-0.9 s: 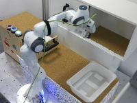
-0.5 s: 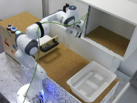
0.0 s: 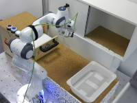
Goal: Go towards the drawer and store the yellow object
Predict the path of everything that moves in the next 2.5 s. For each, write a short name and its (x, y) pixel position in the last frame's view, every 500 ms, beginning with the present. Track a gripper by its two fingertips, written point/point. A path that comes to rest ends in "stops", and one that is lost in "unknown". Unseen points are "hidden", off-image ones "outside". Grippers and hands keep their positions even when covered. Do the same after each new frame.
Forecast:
small yellow object: (66, 35) (54, 34) (48, 34) (42, 33) (41, 36) hidden
gripper: (69, 33)/(66, 32) (56, 31)/(53, 31) (48, 30)/(45, 31) (43, 31)/(40, 32) (42, 33)/(40, 35) (41, 36)/(39, 37)

